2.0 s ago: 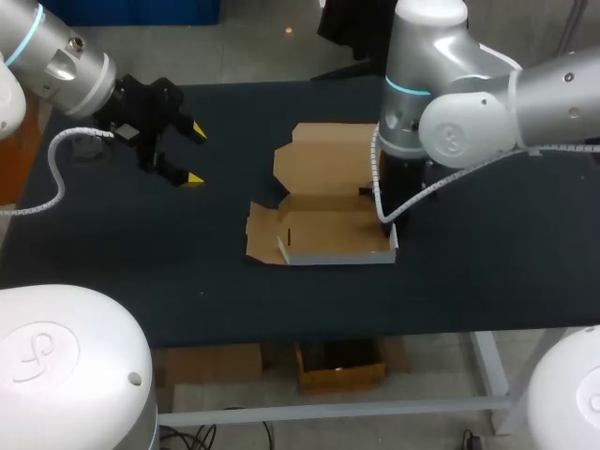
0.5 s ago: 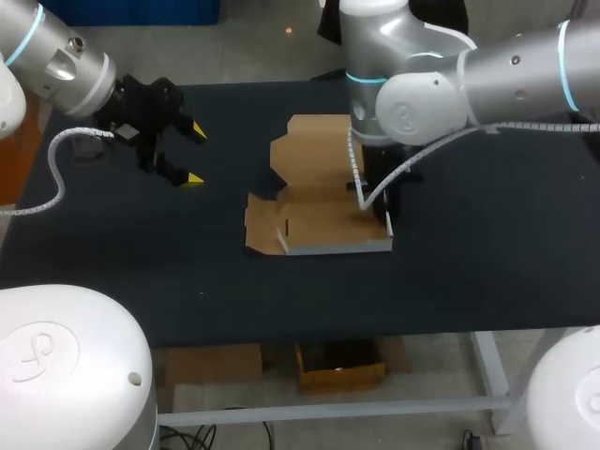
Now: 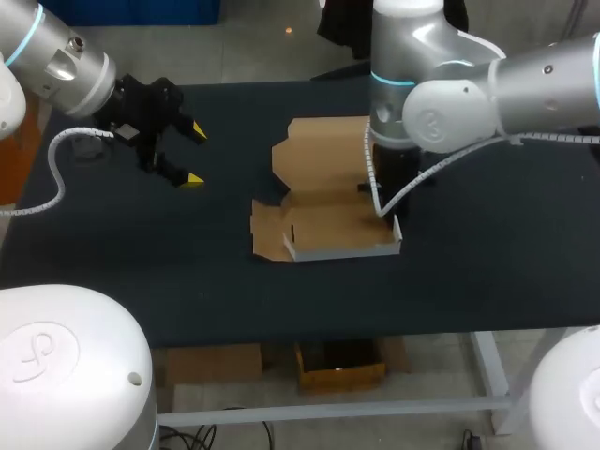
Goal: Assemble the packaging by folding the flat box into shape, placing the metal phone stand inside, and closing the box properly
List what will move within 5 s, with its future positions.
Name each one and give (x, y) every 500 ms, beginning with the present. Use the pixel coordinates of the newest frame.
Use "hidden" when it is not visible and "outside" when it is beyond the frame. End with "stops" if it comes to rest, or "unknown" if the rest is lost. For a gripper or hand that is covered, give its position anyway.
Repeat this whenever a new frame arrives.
robot's left gripper: (196, 156) (196, 156) (196, 156) (195, 163) (209, 186) (223, 201) (230, 200) (245, 215) (254, 223) (266, 221) (280, 218)

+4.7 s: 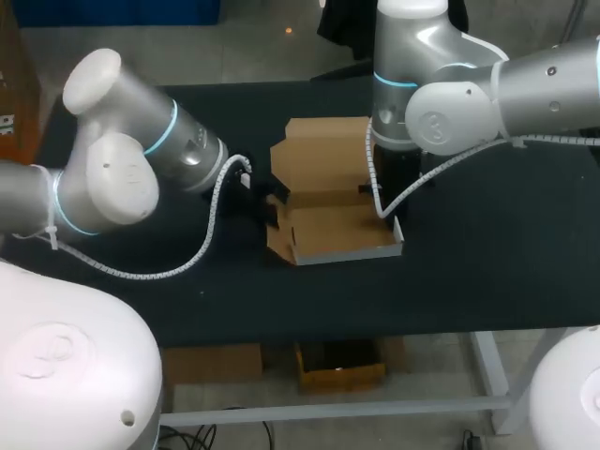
robot's left gripper: (273, 220) (285, 216) (287, 215) (268, 202) (237, 210) (234, 223) (256, 232) (266, 227) (277, 226) (285, 222) (294, 223)

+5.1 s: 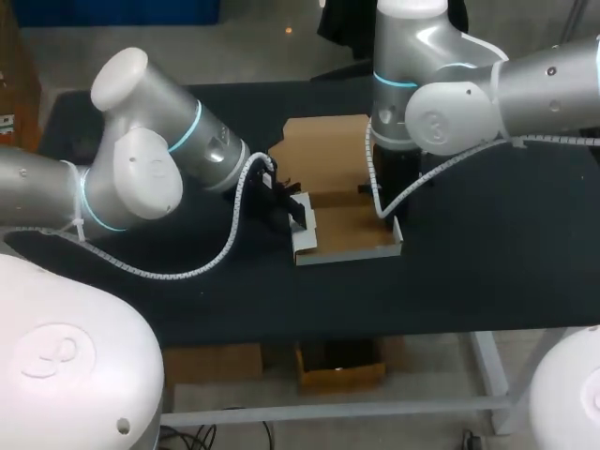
robot's right gripper: (397, 223) (397, 223) (397, 223) (397, 223) (397, 222) (397, 223) (397, 212) (420, 198) (452, 203) (474, 210) (469, 222)

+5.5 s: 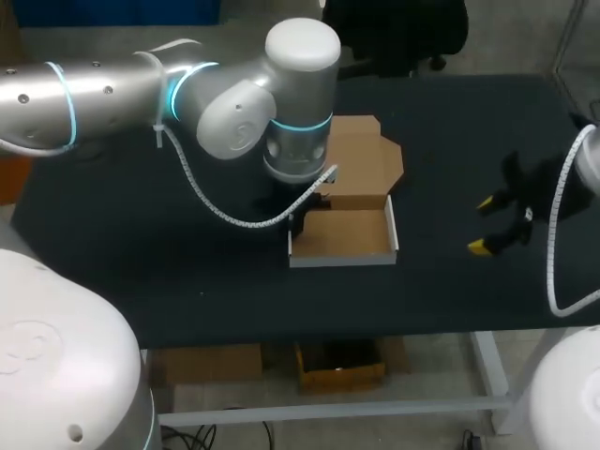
robot's left gripper: (287, 231) (287, 230) (288, 228) (286, 229) (289, 226) (270, 217) (218, 213) (173, 204) (148, 199) (145, 196) (142, 189)
robot's right gripper: (483, 226) (482, 226) (478, 225) (476, 225) (477, 225) (481, 224) (496, 219) (525, 211) (552, 198) (559, 194) (564, 192)

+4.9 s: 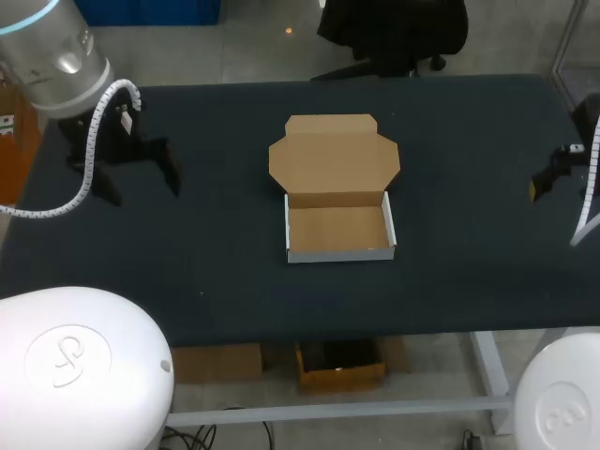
robot's left gripper: (144, 190) (144, 192) (143, 189) (141, 190) (133, 194) (125, 195) (117, 197) (114, 197) (109, 202) stops

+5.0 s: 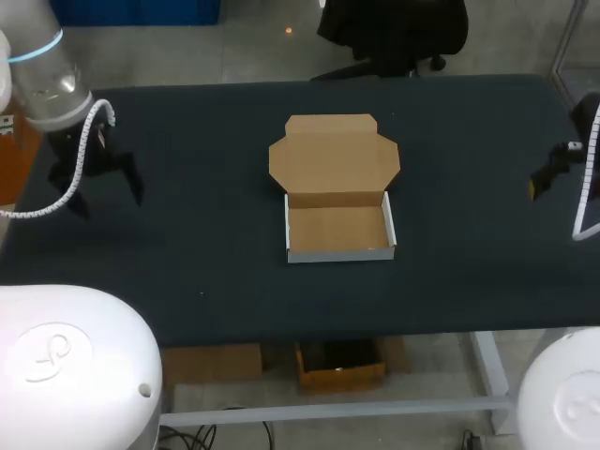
robot's left gripper: (111, 202) (112, 200) (123, 204) (112, 205) (109, 203) (107, 196) (103, 193) (102, 189) (102, 189) (101, 188) (97, 184)

